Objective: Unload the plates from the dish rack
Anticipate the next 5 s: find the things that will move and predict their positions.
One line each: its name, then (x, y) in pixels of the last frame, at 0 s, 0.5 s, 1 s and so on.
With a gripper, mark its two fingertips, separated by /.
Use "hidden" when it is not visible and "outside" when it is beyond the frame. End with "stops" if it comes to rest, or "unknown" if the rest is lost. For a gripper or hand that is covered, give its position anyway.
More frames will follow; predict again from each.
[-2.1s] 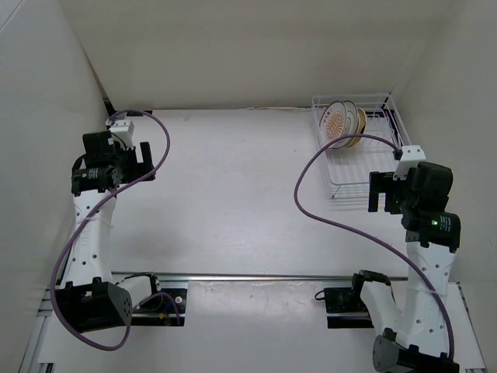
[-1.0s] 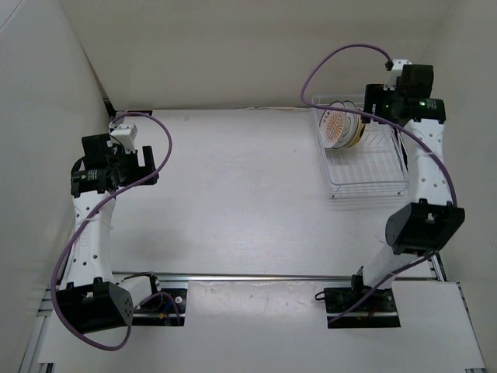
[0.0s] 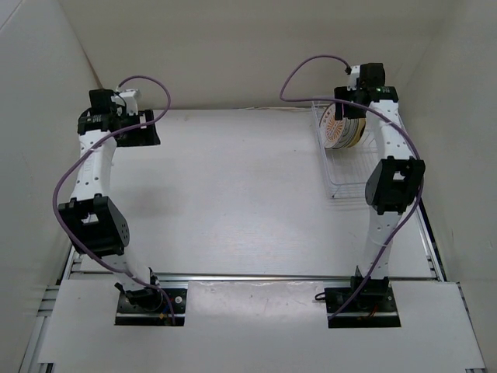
white plate with orange sunburst pattern: (333, 125) (335, 117) (337, 108) (331, 110) (276, 171) (263, 162) (257, 155) (249, 155) (228, 150) (179, 124) (170, 131)
robot's left gripper: (136, 143)/(159, 141) (170, 133)/(192, 135) (181, 129)/(200, 130) (196, 137)/(210, 134) (223, 147)/(234, 145) (225, 153)/(234, 149) (233, 157)/(237, 155) (235, 157)/(235, 157) (212, 154)/(212, 154) (168, 133)/(169, 133) (160, 140)/(160, 140)
robot's right gripper: (336, 118)/(354, 116) (345, 122)/(345, 122) (348, 103)/(349, 103) (346, 108)/(347, 108) (290, 170)/(290, 170) (278, 156)/(278, 156) (272, 149)/(272, 150) (266, 148)/(273, 152) (298, 152)/(319, 147) (357, 200)/(385, 191) (367, 199)/(397, 191)

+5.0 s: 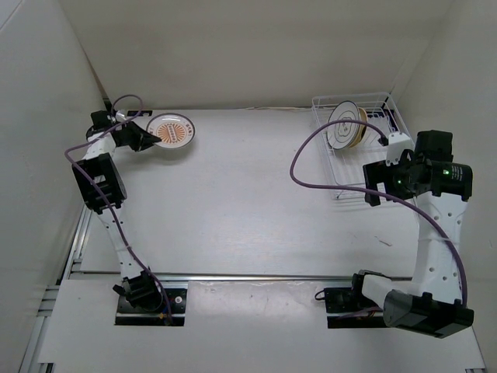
white plate with orange sunburst pattern: (170, 131) (169, 139) stops
white plate with dark rim: (342, 125) (342, 125) (342, 125) (342, 125) (342, 125) (342, 125) (342, 125) (342, 125) (345, 118) (343, 105) (291, 150)
robot's left gripper: (160, 140)/(160, 140) (158, 148)/(161, 142) (146, 156)/(154, 145) (122, 141)/(136, 131) (149, 141)/(168, 139) (151, 159)/(171, 159) (150, 160)/(171, 160) (149, 164)/(170, 164) (149, 166)/(171, 166) (156, 160)/(176, 159) (184, 152)/(194, 145)
robot's right gripper: (367, 199)/(397, 191) (365, 200)/(394, 194) (365, 199)/(395, 193) (380, 147)/(411, 145) (373, 119)/(380, 118) (361, 116)/(366, 116) (356, 120)/(363, 120) (355, 122)/(356, 122) (356, 116)/(356, 116) (365, 94)/(366, 94) (309, 151)/(309, 151)

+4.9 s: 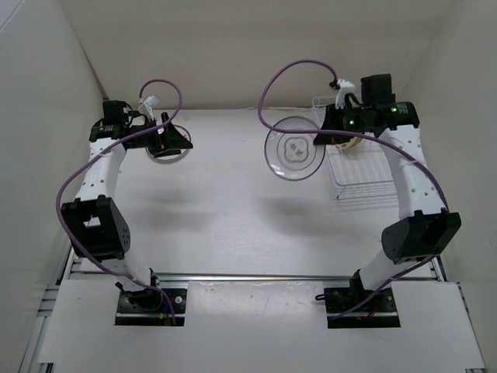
white plate with dark rim: (295, 148) (268, 163) (252, 162) (231, 165) (228, 165) (222, 155) (193, 117) (165, 125) (166, 142) stops
robot's left gripper: (182, 151)/(192, 145) (197, 156)/(203, 148) (201, 163)/(207, 154) (206, 167)/(212, 159) (208, 163)/(208, 163) (202, 159)/(202, 159) (175, 121)/(175, 121) (150, 133)/(150, 133) (150, 149)/(151, 149) (148, 154)/(152, 146) (148, 153)/(156, 142)
robot's right gripper: (315, 142)/(315, 142) (287, 153)/(287, 153) (268, 155)/(268, 155) (248, 157)/(248, 157) (244, 156)/(244, 156) (272, 143)/(294, 133) (326, 214)/(348, 195) (340, 231)/(359, 209) (337, 225)/(356, 203) (335, 222)/(355, 200) (332, 219)/(351, 197)

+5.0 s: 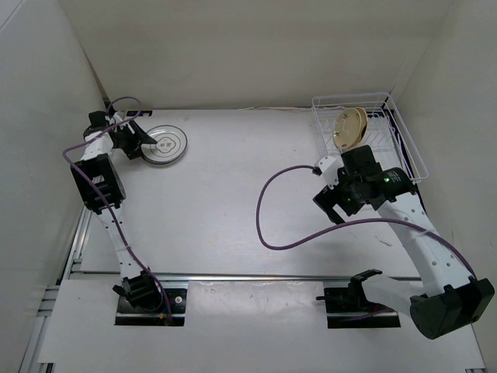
tan plate with small rim motifs: (347, 128) (347, 128) hidden (347, 128) (347, 128) (347, 128) (347, 128) (345, 123) (342, 112) (322, 117) (266, 159)
robot's left gripper: (148, 153)/(156, 142) (140, 151)/(153, 143) (133, 152)/(148, 146) (124, 125)/(145, 119) (156, 141)/(174, 141) (153, 146)/(172, 146) (151, 151)/(171, 150) (150, 154)/(170, 154) (151, 153)/(171, 152) (160, 150)/(177, 148) (177, 151)/(185, 145)
robot's right gripper: (332, 219)/(351, 198) (331, 219)/(351, 198) (328, 168)/(355, 151) (350, 120)/(381, 118) (357, 113)/(365, 114) (357, 121)/(365, 121) (356, 125)/(364, 125) (358, 127)/(360, 127) (366, 109)/(367, 109) (333, 115)/(334, 115) (273, 159)/(274, 159)

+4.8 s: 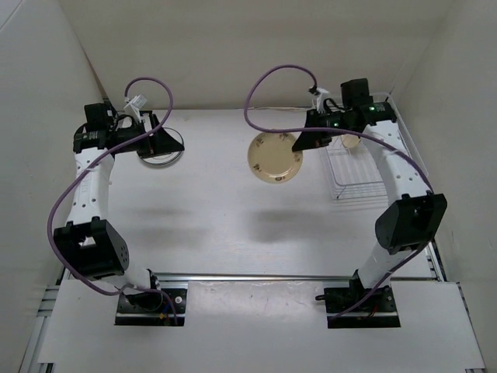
tan plate with small rim motifs: (275, 157) (256, 162) (237, 167) (229, 168) (225, 163) (226, 128) (243, 143) (244, 150) stops
robot's left gripper: (172, 150)/(183, 146) (178, 151)/(186, 144) (191, 158)/(199, 151) (206, 166)/(212, 160) (208, 162)/(208, 161) (210, 127)/(211, 127) (228, 142)/(229, 141) (230, 150)/(231, 149) (228, 153)/(232, 150) (218, 149)/(231, 143) (197, 129)/(215, 127)
robot's right gripper: (293, 148)/(293, 148) (264, 158)/(264, 158) (250, 159)/(250, 159) (240, 160)/(241, 160) (238, 159)/(246, 158) (316, 148)/(337, 145) (378, 179)/(408, 176) (372, 190)/(402, 188) (365, 196)/(394, 196) (361, 199)/(389, 200) (382, 169)/(412, 174)

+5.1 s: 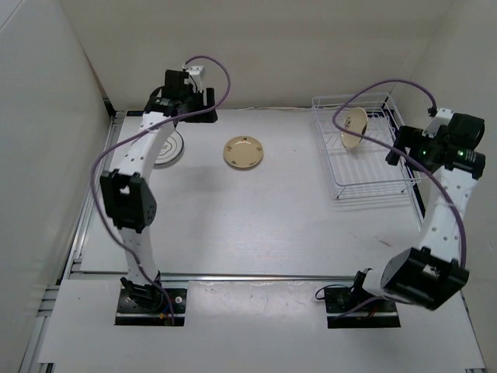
tan plate with dark patch and floral print: (354, 127) (354, 127) (354, 127) (354, 126) (356, 122) (362, 103) (318, 127) (274, 156) (256, 157) (247, 159) (240, 161)
robot's left gripper: (197, 117)/(216, 118) (189, 143)/(210, 149) (180, 147)/(201, 152) (181, 150)/(202, 155) (180, 151)/(201, 155) (181, 150)/(201, 155) (198, 142)/(214, 144) (211, 147)/(222, 148) (212, 151)/(222, 151) (212, 153)/(223, 153) (215, 158)/(223, 156)
robot's right gripper: (388, 158)/(418, 164) (376, 137)/(404, 135) (369, 129)/(391, 127) (363, 128)/(374, 127) (362, 128)/(364, 128) (379, 101)/(381, 100) (344, 118)/(346, 118) (286, 160)/(286, 160) (268, 156)/(268, 156) (252, 161)/(253, 161) (251, 164)/(252, 165)

